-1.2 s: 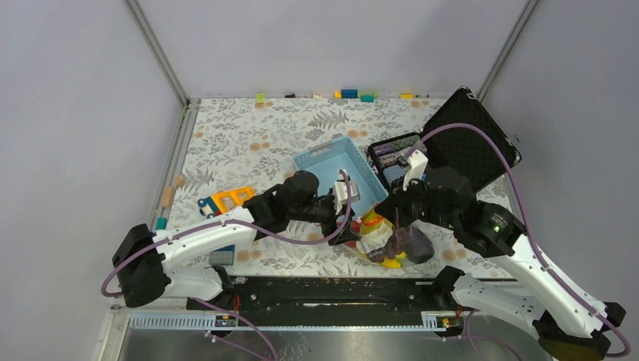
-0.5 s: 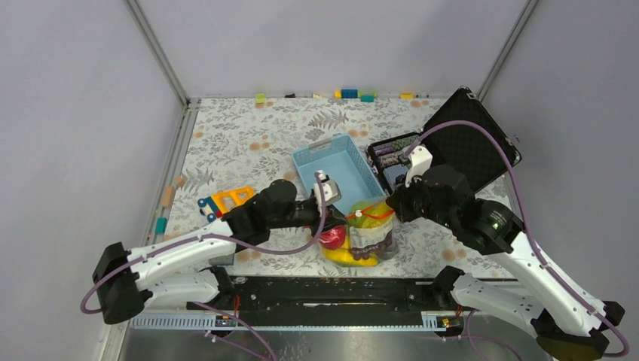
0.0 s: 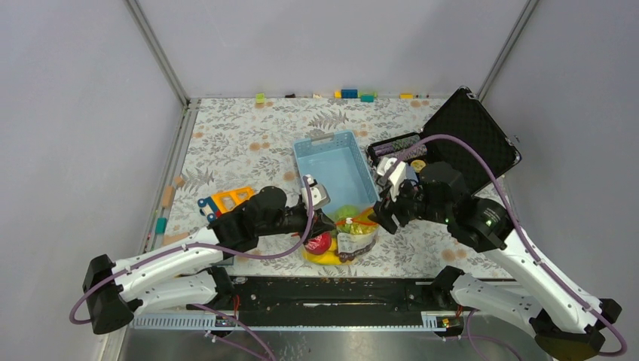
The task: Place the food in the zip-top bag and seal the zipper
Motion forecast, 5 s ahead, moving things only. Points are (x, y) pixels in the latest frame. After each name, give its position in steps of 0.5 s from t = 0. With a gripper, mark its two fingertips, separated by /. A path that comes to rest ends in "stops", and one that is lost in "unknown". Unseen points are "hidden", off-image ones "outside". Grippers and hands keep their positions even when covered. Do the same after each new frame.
clear zip-top bag of toy food: (341, 236) (339, 239) (336, 241) (330, 244) (328, 240) (331, 235) (336, 233) (340, 234) (339, 234) (337, 234) (334, 232)
left gripper: (335, 226)/(334, 222) (334, 231)/(333, 227) (331, 232)/(331, 228) (326, 230)/(325, 226) (321, 225)/(321, 221) (322, 223)/(322, 219) (330, 227)/(326, 215) (344, 233)/(336, 209) (348, 224)/(345, 213) (346, 219)/(344, 215) (341, 216)/(339, 212)
right gripper: (368, 216)/(392, 233) (353, 226)/(360, 232) (344, 232)/(349, 236) (340, 223)/(344, 226) (345, 214)/(349, 217) (352, 209)/(355, 212) (354, 208)/(357, 211) (351, 213)/(354, 216) (351, 214)/(354, 216) (356, 211)/(359, 213) (364, 201)/(368, 205)

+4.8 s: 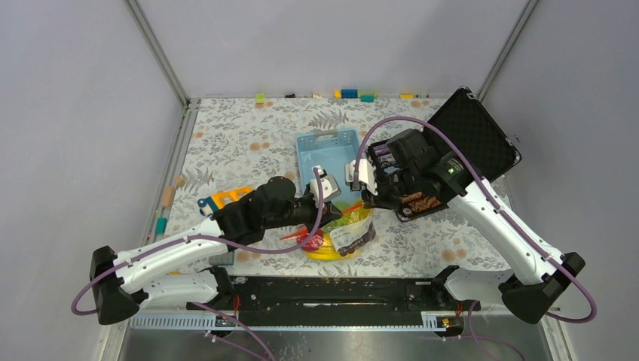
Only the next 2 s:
clear zip-top bag of toy food: (335, 232) (331, 231) (321, 233) (298, 227) (279, 230)
left gripper: (342, 216)/(340, 212) (339, 215)/(337, 211) (320, 218)/(318, 214) (282, 210)/(285, 206) (258, 215)/(262, 209)
right gripper: (362, 204)/(366, 207) (365, 197)/(369, 200) (374, 207)/(391, 225) (388, 205)/(404, 216) (388, 206)/(404, 216)

